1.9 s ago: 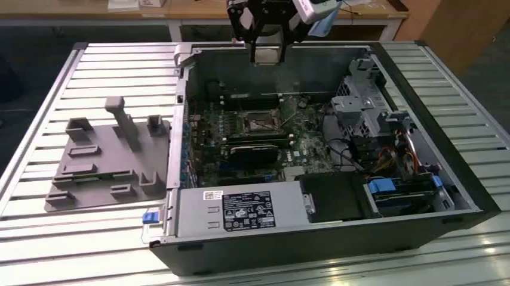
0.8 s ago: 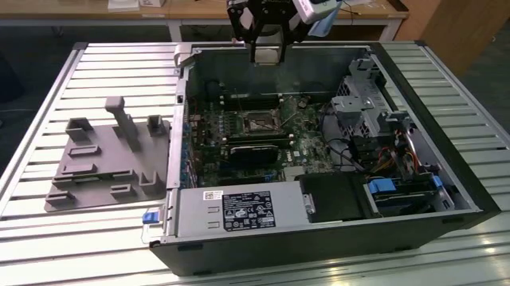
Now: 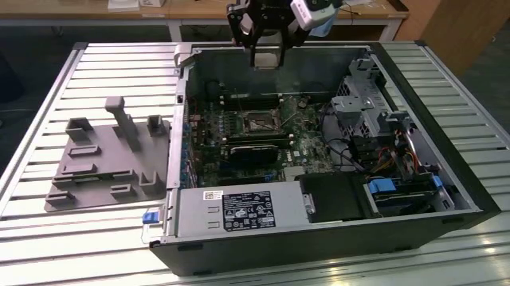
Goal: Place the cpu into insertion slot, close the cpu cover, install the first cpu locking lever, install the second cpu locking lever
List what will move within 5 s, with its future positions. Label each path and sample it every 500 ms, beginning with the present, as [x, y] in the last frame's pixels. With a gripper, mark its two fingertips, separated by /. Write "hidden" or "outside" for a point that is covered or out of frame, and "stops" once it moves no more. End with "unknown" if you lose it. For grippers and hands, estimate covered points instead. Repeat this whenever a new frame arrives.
silver square CPU: [266, 60] [266, 64] [265, 68] [265, 72] [264, 76] [264, 80] [264, 84] [264, 88] [264, 89] stops
gripper: [277, 70]/[254, 69] [277, 73]/[254, 73] [276, 77]/[254, 77] [275, 81]/[253, 81] [275, 84]/[253, 84] [274, 88]/[253, 88] [274, 91]/[253, 91] [273, 94]/[253, 94] [274, 96]/[253, 96] stops

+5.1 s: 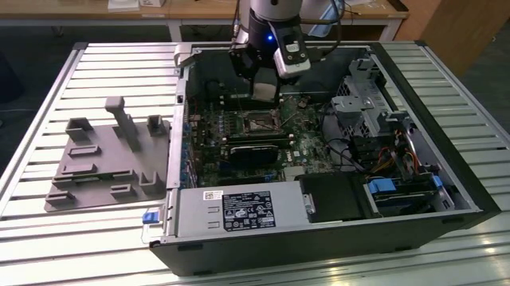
silver square CPU: [264, 92] [264, 93] [264, 95] [264, 96] [265, 97] [265, 98] [265, 99] [265, 101] [265, 103] stops
gripper: [275, 99]/[254, 96] [275, 101]/[255, 96] [275, 103]/[256, 97] [276, 104]/[257, 97] [276, 106]/[258, 98] [276, 108]/[259, 99] [276, 110]/[260, 100] [275, 112]/[261, 101] [275, 114]/[262, 102] [275, 116]/[263, 103] [274, 118]/[264, 105]

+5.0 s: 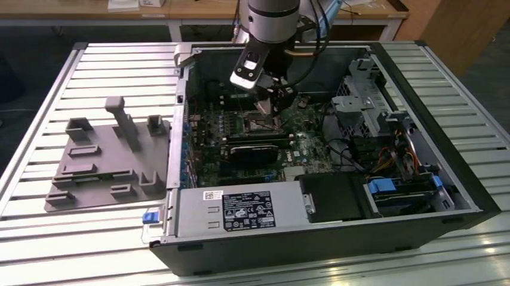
gripper: [274, 118]/[264, 105] [274, 120]/[265, 106] [273, 122]/[266, 108] [272, 124]/[267, 109] [272, 125]/[267, 110] [271, 125]/[267, 110] [270, 123]/[267, 109] [269, 124]/[265, 110] [267, 124]/[264, 110] stops

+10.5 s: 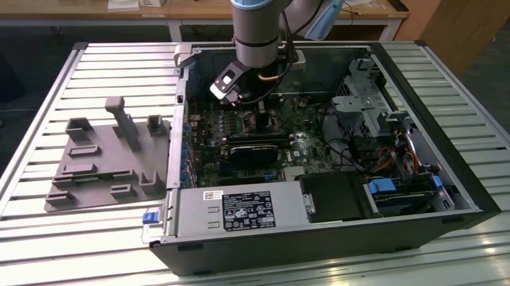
gripper: [261, 132]/[259, 118] [261, 133]/[258, 117] [261, 132]/[258, 116] [261, 129]/[259, 113] [261, 129]/[259, 113] [261, 128]/[259, 114] [261, 125]/[259, 118] [260, 123]/[260, 120] stops

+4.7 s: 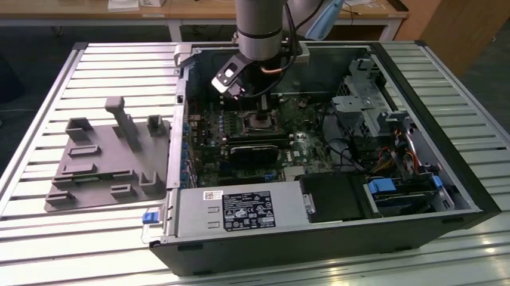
gripper: [262, 121]/[262, 121] [262, 120]/[262, 120] [263, 116]/[263, 116] [263, 112]/[263, 112] [263, 109]/[263, 109] [264, 108]/[264, 108] stops

